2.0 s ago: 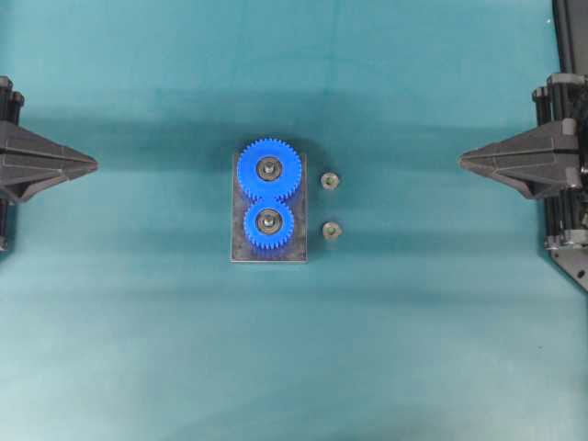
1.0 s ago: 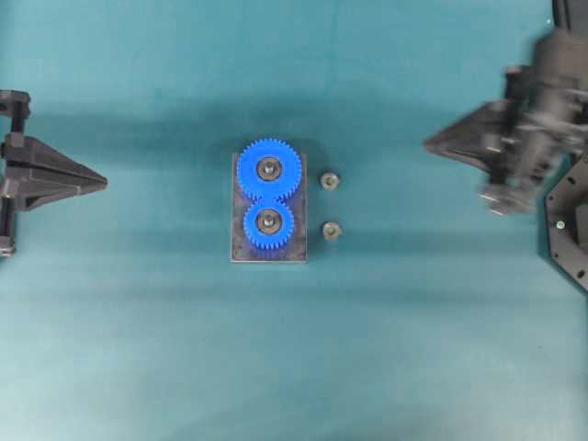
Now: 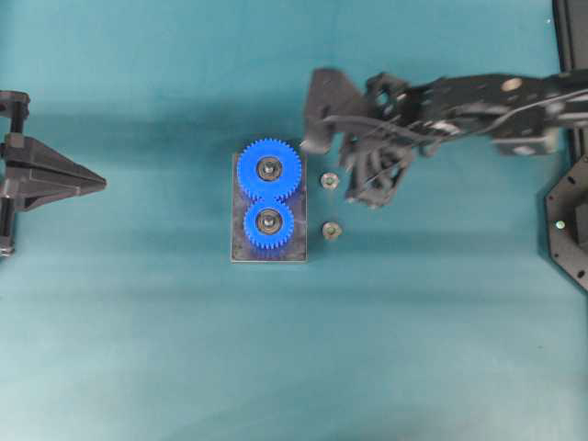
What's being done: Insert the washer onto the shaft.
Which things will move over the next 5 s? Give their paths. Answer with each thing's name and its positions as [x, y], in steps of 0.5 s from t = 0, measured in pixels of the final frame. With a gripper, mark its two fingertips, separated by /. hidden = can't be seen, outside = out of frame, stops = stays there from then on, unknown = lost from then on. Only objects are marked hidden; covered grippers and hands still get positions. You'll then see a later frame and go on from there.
small metal washer: [330, 181] [330, 181] [330, 181] [330, 181] [330, 181] [330, 181] [323, 173] [293, 167] [268, 168] stops
robot's right gripper: [338, 168]/[342, 151] [328, 200]/[334, 163] [323, 201]/[329, 165] [325, 203]/[330, 168] [327, 203]/[333, 169] [330, 195]/[332, 177] [324, 181]/[327, 162] [286, 170]/[288, 149] [261, 177]/[263, 157] [268, 174]/[270, 153] [266, 173]/[267, 153]

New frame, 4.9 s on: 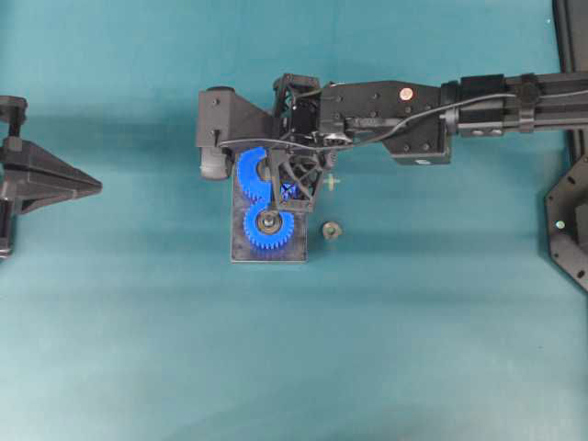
small metal washer: [332, 230] [332, 230] [332, 230] [332, 230] [332, 230] [332, 230] [332, 230] [332, 230] [332, 230] [331, 229] [315, 225]
robot's right gripper: [267, 173]/[268, 153] [264, 177]/[266, 157] [264, 177]/[266, 157] [261, 189]/[267, 138] [300, 188]/[306, 135] [328, 235]/[336, 185] [327, 262]/[334, 218] [326, 257]/[333, 214] [332, 253]/[338, 218] [342, 244]/[345, 226] [321, 232]/[325, 212]

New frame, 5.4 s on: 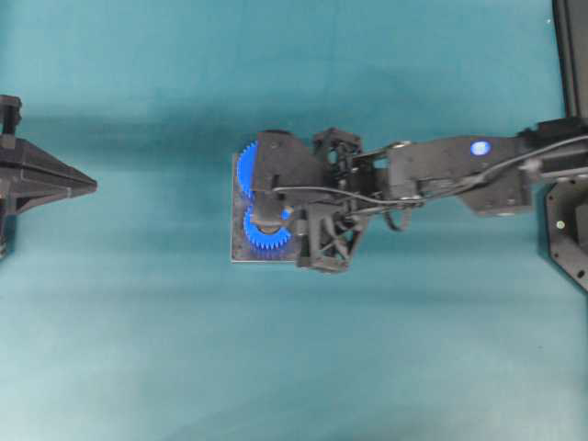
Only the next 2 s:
small metal washer: [290, 220] [268, 219] stops
robot's right gripper: [288, 227]/[291, 207] [273, 230]/[276, 210] stops

